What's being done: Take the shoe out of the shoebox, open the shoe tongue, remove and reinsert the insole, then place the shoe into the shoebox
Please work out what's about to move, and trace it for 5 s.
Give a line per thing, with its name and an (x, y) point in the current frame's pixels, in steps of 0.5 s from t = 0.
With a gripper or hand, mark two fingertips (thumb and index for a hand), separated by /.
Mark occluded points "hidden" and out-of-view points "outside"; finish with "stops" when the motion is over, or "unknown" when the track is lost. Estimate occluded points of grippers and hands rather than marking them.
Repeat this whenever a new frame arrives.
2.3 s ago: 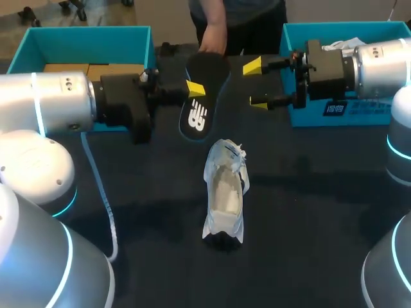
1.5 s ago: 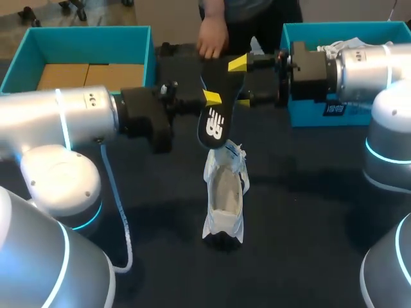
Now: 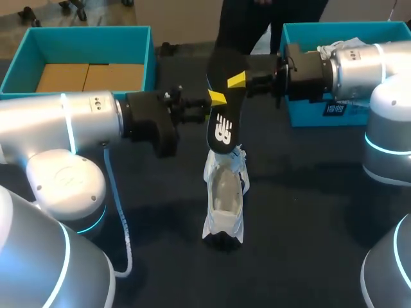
black insole with white logo: (226, 101) (225, 107) (225, 112) (223, 114) (220, 116) (219, 116) (218, 116) (219, 116) (219, 115) (220, 115) (222, 117)
human hand: (270, 3)/(262, 4) outside outside outside outside outside (205, 51)/(189, 76) stops
robot's left gripper: (224, 101)/(221, 108) (207, 94)/(194, 119) (207, 84)/(185, 108) (212, 81)/(183, 104) (221, 74)/(185, 89) (227, 73)/(187, 83) (242, 70)/(200, 80) (241, 69)/(200, 74) (245, 69)/(203, 73) (240, 57)/(198, 68) (216, 49)/(179, 69)
robot's right gripper: (228, 86)/(228, 87) (230, 92)/(230, 94) (227, 99)/(227, 100) (224, 101)/(224, 102) (221, 106)/(222, 107) (220, 104)/(220, 105) (220, 103)/(220, 104) (221, 103)/(221, 105) (220, 103)/(220, 104) (221, 103)/(221, 104) (224, 103)/(224, 104)

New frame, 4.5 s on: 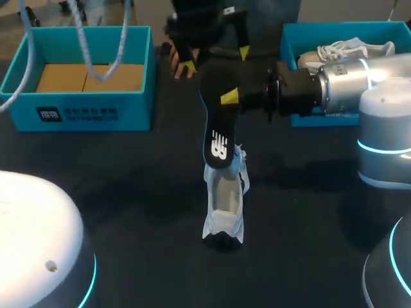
robot's left gripper: (240, 57)/(198, 68) (216, 49)/(179, 69) (199, 49)/(171, 74) (194, 49)/(174, 77) (193, 50)/(174, 78) (187, 50)/(174, 81) (185, 64)/(179, 92) (186, 65)/(183, 93) (198, 63)/(196, 89) (211, 71)/(210, 97) (216, 85)/(215, 93)

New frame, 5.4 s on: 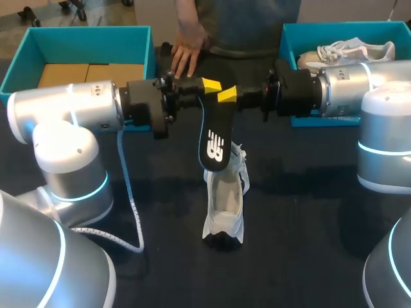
black insole with white logo: (216, 116) (216, 118) (215, 121) (216, 120) (216, 121) (216, 121) (216, 121) (216, 120) (211, 117) (204, 113) (203, 113)
robot's left gripper: (220, 88)/(220, 93) (223, 90)/(223, 92) (223, 95)/(223, 97) (224, 96)/(224, 99) (224, 97)/(224, 99) (224, 97)/(224, 99) (224, 97)/(224, 99) (225, 97)/(225, 99) (219, 93)/(219, 95) (218, 105)/(218, 108) (217, 111)/(217, 114)
robot's right gripper: (218, 100)/(218, 101) (218, 102)/(218, 103) (231, 100)/(233, 119) (241, 110)/(249, 124) (237, 105)/(248, 118) (244, 108)/(253, 114) (258, 118)/(261, 105) (258, 117)/(260, 101) (268, 131)/(273, 108) (270, 151)/(275, 123) (266, 154)/(272, 124)

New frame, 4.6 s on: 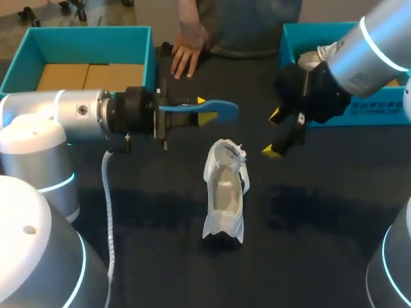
black insole with white logo: (203, 112) (203, 113) (209, 128) (212, 143) (215, 158) (217, 170) (217, 170) (217, 170) (217, 170) (217, 174) (218, 186)
robot's left gripper: (218, 109)/(218, 112) (217, 111)/(217, 114) (223, 125)/(222, 128) (224, 155)/(224, 158) (229, 169)/(228, 172) (229, 169)/(229, 172) (229, 169)/(229, 172) (229, 169)/(229, 172) (229, 169)/(229, 172) (229, 173)/(229, 176) (226, 184)/(225, 186)
robot's right gripper: (268, 153)/(274, 124) (266, 154)/(272, 124) (278, 162)/(274, 127) (280, 177)/(272, 143) (280, 184)/(271, 150) (279, 184)/(270, 150) (279, 184)/(270, 150) (271, 194)/(262, 161) (253, 196)/(249, 163) (250, 199)/(248, 165) (250, 199)/(248, 165)

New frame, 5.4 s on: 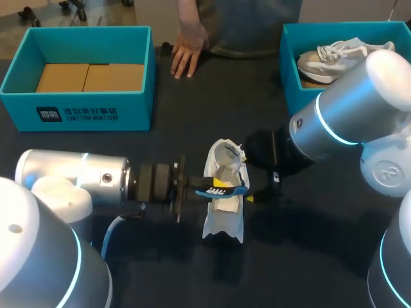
black insole with white logo: (222, 191) (227, 193) (227, 194) (226, 195) (225, 196) (225, 197) (227, 197) (228, 198) (226, 190) stops
human hand: (208, 49)/(189, 76) (208, 49)/(189, 76) (209, 50)/(189, 76) (209, 50)/(189, 76) (209, 48)/(191, 72) (204, 34)/(194, 50) (187, 19)/(180, 30) outside outside outside outside
robot's left gripper: (229, 190)/(229, 193) (234, 192)/(234, 194) (237, 190)/(237, 193) (234, 190)/(234, 192) (228, 194)/(228, 196) (227, 195)/(226, 197) (229, 182)/(229, 195) (226, 194)/(225, 198) (224, 193)/(224, 196) (227, 188)/(227, 197) (225, 198)/(225, 200)

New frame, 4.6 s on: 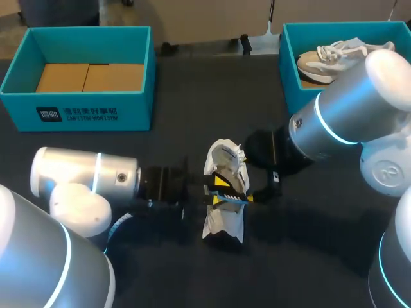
robot's left gripper: (228, 188)/(227, 197) (225, 199)/(224, 201) (230, 188)/(230, 195) (228, 200)/(228, 202) (228, 196)/(228, 198) (231, 184)/(229, 198) (230, 199)/(229, 201) (234, 191)/(232, 196) (232, 190)/(229, 201) (229, 200)/(228, 202) (232, 190)/(229, 202)

